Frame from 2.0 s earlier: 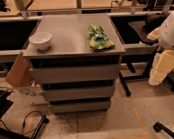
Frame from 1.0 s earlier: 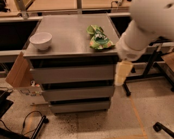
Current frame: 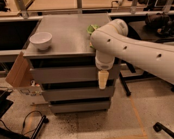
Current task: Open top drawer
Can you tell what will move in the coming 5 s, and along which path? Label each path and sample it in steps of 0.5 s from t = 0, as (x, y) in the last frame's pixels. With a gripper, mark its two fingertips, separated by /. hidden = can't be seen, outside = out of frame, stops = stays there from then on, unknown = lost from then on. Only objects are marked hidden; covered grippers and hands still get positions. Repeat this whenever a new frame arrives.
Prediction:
robot gripper: (102, 88)/(102, 84) (101, 89)/(100, 85) (99, 88)/(99, 84) (98, 87)/(97, 84) (95, 87)/(95, 84) (94, 84)/(94, 79) (94, 79)/(94, 70) (95, 77)/(95, 68) (97, 77)/(96, 68) (97, 77)/(96, 68) (96, 84)/(97, 74)

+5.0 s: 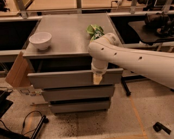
robot gripper: (96, 84)/(97, 74) (95, 79)/(95, 71) (96, 83)/(96, 77) (95, 89)/(95, 84) (94, 91)/(94, 87) (94, 92)/(94, 88) (94, 93)/(94, 89) (95, 93)/(95, 85) (96, 90)/(96, 80) (97, 86)/(97, 75) (98, 86)/(97, 75)

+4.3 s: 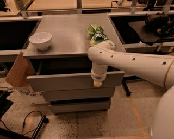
gray top drawer: (76, 75) (76, 75) (76, 75) (76, 76) (76, 76) (76, 76) (76, 77) (76, 77) (76, 78) (76, 85) (76, 87)
robot gripper: (97, 86)/(97, 75) (98, 86)/(97, 75) (98, 85)/(97, 75) (98, 85)/(97, 74) (98, 85)/(97, 74) (97, 89)/(97, 78) (97, 92)/(97, 83) (97, 95)/(97, 88) (98, 97)/(98, 90) (101, 99)/(100, 92) (101, 100)/(101, 93)

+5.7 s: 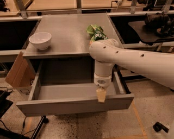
gray top drawer: (76, 88) (76, 88) (76, 89) (76, 89) (76, 89) (76, 89) (76, 89) (76, 89) (76, 90) (76, 92) (76, 93)
robot gripper: (101, 102)/(101, 94) (100, 105)/(100, 98) (98, 110)/(98, 106) (100, 108)/(100, 103) (105, 100)/(104, 94) (109, 88)/(108, 83) (112, 85)/(110, 81) (110, 88)/(108, 84) (111, 93)/(109, 89) (111, 98)/(109, 94) (112, 103)/(109, 99)

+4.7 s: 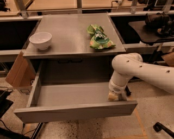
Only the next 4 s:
gray top drawer: (76, 92) (76, 94) (76, 96) stops
robot gripper: (112, 100)/(110, 96) (112, 105)/(109, 100) (111, 109)/(109, 104) (111, 97)/(108, 93) (113, 76)/(111, 72) (123, 67)/(121, 63) (132, 61)/(130, 58) (138, 59)/(135, 55) (137, 59)/(135, 56)

